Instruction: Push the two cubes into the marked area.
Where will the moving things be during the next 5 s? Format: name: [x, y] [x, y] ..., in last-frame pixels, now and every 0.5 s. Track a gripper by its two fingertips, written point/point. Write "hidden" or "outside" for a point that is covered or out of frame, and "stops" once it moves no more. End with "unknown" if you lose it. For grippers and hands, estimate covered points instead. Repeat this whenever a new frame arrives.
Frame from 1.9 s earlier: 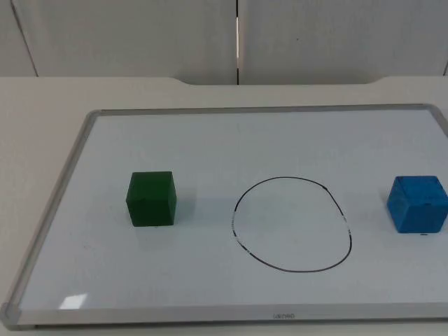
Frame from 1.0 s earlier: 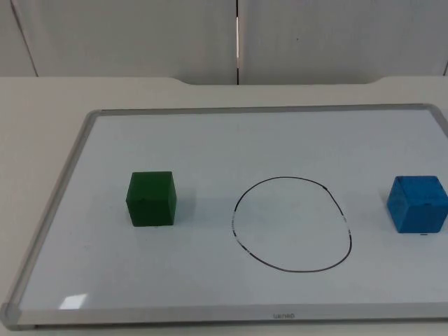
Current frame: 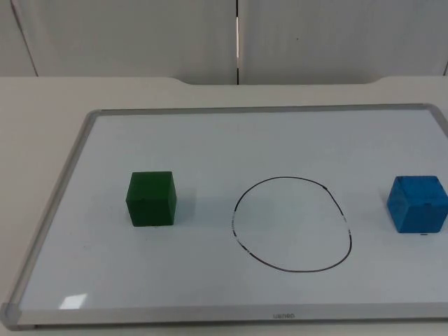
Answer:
green cube: [151, 199] [151, 199] [151, 199] [151, 199] [151, 199] [151, 199] [151, 199] [151, 199] [151, 199] [156, 199] [162, 200]
robot's left gripper: outside [38, 118]/[38, 118] [95, 166]/[95, 166] [95, 198]/[95, 198] [102, 200]/[102, 200] [105, 199]/[105, 199] [111, 212]/[111, 212] [116, 213]/[116, 213] [119, 215]/[119, 215] [125, 205]/[125, 205] [140, 209]/[140, 209]

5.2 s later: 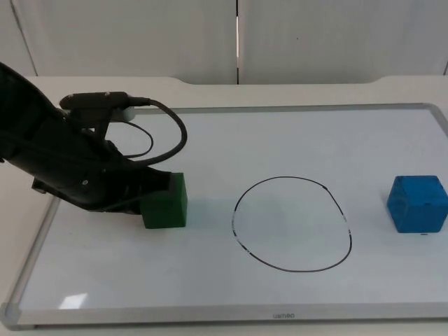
green cube: [164, 201] [176, 201] [187, 203] [196, 205] [205, 207] [213, 209] [222, 210] [229, 212] [236, 214] [240, 214] [247, 212]
robot's left gripper: [141, 209]/[141, 209] [151, 208]/[151, 208] [162, 199]/[162, 199] [167, 205]/[167, 205] [183, 215]/[183, 215] [187, 214]/[187, 214] [201, 216]/[201, 216] [207, 215]/[207, 215] [211, 217]/[211, 217] [216, 234]/[216, 234] [224, 236]/[224, 236]

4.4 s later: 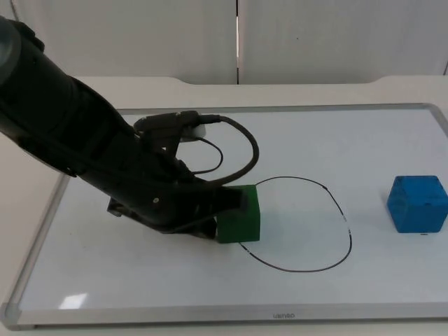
green cube: [238, 214] [246, 212] [254, 211] [258, 210] [261, 211] [262, 211] [268, 212] [272, 213] stops
robot's left gripper: [214, 233]/[214, 233] [218, 233]/[218, 233] [226, 234]/[226, 234] [234, 215]/[234, 215] [237, 217]/[237, 217] [236, 216]/[236, 216] [244, 214]/[244, 214] [250, 137]/[250, 137] outside outside outside

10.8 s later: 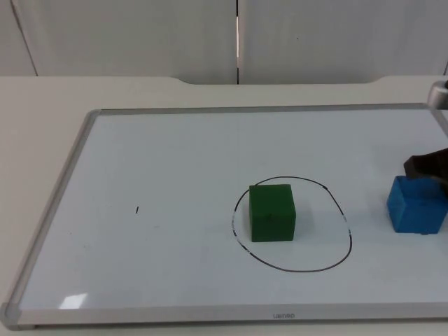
blue cube: [417, 205] [410, 206] [397, 209] [387, 211] [386, 211] [379, 213] [373, 213] [357, 215] [338, 217] [326, 218] [322, 219]
robot's right gripper: outside outside [445, 205]/[445, 205] [436, 209]/[436, 209] [439, 214]/[439, 214] [428, 213]/[428, 213] [428, 216]/[428, 216] [404, 212]/[404, 212] [386, 211]/[387, 211] [377, 206]/[377, 206] [370, 207]/[370, 207]

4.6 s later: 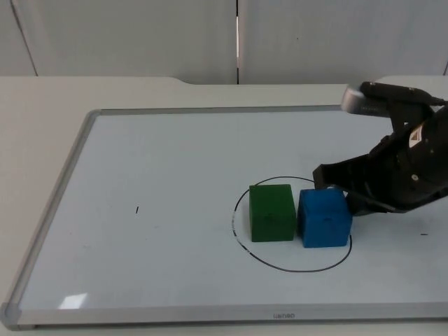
robot's right gripper: [375, 207]/[375, 207] [372, 210]/[372, 210] [404, 134]/[405, 134] outside outside stops

